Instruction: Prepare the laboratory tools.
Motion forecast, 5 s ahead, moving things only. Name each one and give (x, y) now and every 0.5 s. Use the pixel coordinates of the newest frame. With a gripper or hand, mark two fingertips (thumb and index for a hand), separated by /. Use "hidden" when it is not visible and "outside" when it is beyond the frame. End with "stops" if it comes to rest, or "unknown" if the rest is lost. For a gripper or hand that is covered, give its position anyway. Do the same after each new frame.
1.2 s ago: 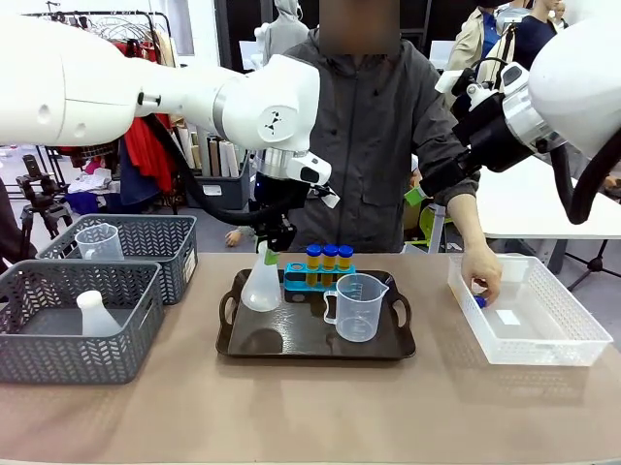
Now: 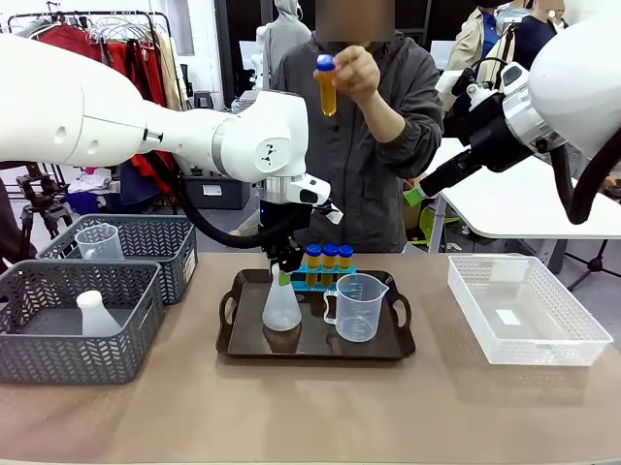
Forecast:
blue-capped test tube with orange liquid: (327, 85) (341, 31) (356, 12) (356, 6) (355, 10) (329, 111) (311, 192) (297, 264) stops
hand on the right: (315, 74)/(334, 61) (328, 15)/(344, 2) outside outside outside (319, 124)/(323, 112) (308, 178)/(310, 173) (294, 245)/(293, 248) (366, 205)/(371, 216) (381, 223)/(386, 234) (396, 241)/(401, 251)
robot's left gripper: (286, 285)/(277, 276) (288, 288)/(275, 273) (291, 284)/(272, 264) (290, 285)/(271, 266) (291, 285)/(272, 265) (291, 274)/(273, 254) (285, 228)/(267, 212) (265, 196)/(250, 181) (233, 184)/(221, 165) (221, 182)/(212, 163) (221, 182)/(212, 164)

